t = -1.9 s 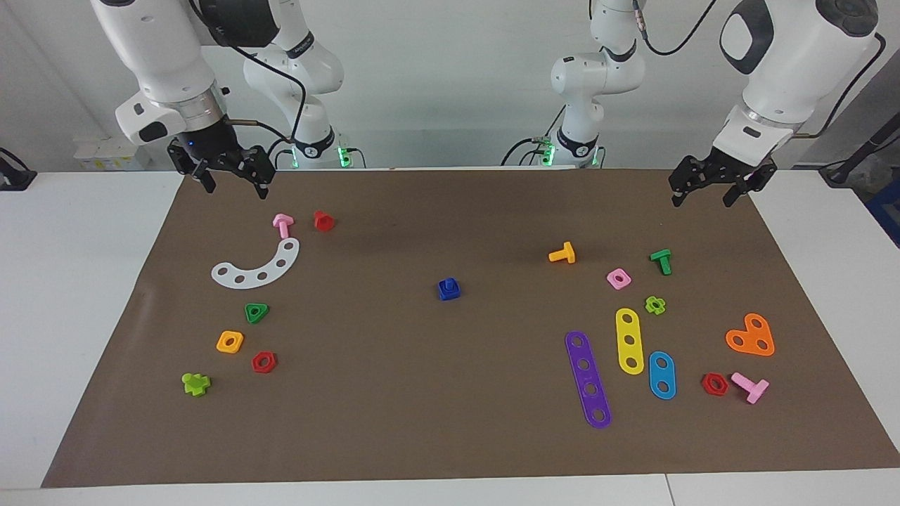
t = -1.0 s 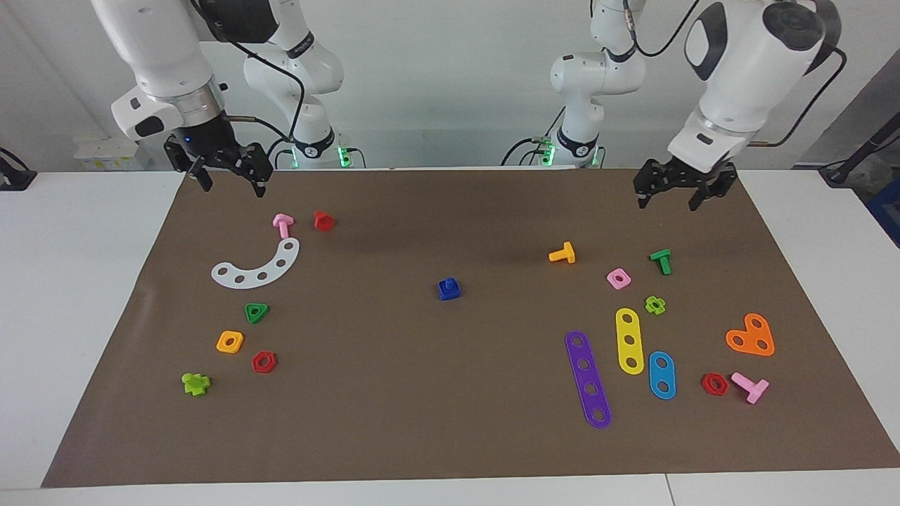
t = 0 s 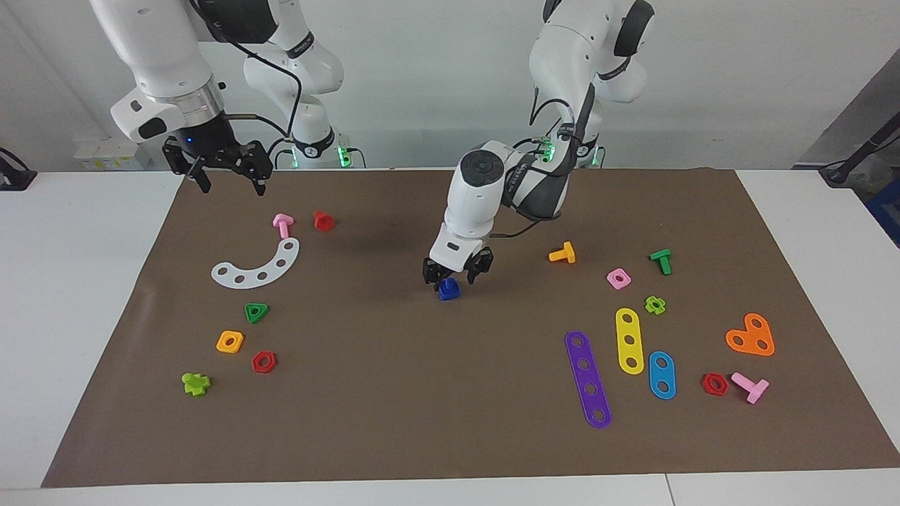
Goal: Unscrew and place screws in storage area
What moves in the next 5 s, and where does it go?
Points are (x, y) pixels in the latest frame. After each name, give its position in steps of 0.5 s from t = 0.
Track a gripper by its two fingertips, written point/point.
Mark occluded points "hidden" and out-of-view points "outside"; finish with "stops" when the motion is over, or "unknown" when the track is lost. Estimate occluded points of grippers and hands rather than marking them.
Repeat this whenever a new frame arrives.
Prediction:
blue square nut: (449, 287) (449, 287) (449, 287) (449, 285) (455, 286) (495, 297) (573, 305) (579, 301) stops
robot's left gripper: (436, 286)/(467, 280) (435, 288)/(460, 282) (434, 287)/(456, 282) (437, 287)/(454, 283) (437, 283)/(455, 279) (483, 292)/(502, 286) (573, 306)/(592, 306) (571, 293)/(594, 295) (599, 282)/(638, 284) (654, 251)/(696, 252) (677, 213)/(724, 214)
robot's right gripper: (210, 189)/(261, 192) (210, 189)/(261, 192) (211, 190)/(261, 193) (211, 190)/(261, 193) (211, 190)/(261, 193) (211, 191)/(262, 194) (251, 205)/(300, 207) (337, 234)/(382, 235) (404, 265)/(445, 265) (425, 281)/(462, 281) (428, 289)/(461, 289)

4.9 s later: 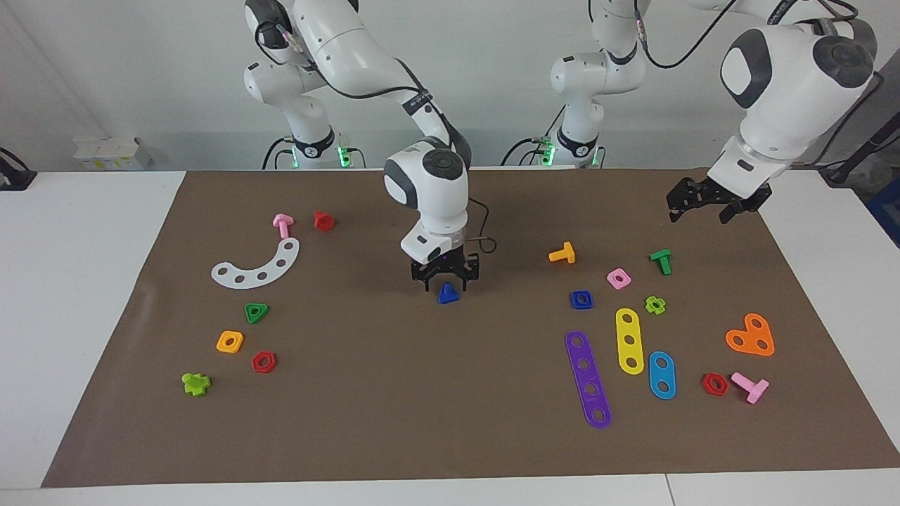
blue triangle-head screw: (449, 292) (449, 292) (447, 293) (430, 301) (375, 317) (321, 326) (299, 325) stops
robot's left gripper: (673, 218)/(720, 219) (679, 208)/(727, 209) (678, 208)/(726, 209) (692, 196)/(742, 196) (696, 189)/(747, 189) stops
robot's right gripper: (428, 289)/(461, 289) (432, 290)/(458, 290) (437, 291)/(453, 291) (438, 294)/(445, 294) (363, 315)/(371, 316) (314, 323)/(322, 324) (291, 320)/(299, 321) (283, 317)/(300, 320) (259, 304)/(299, 309) (218, 240)/(264, 249) (202, 192)/(252, 200)

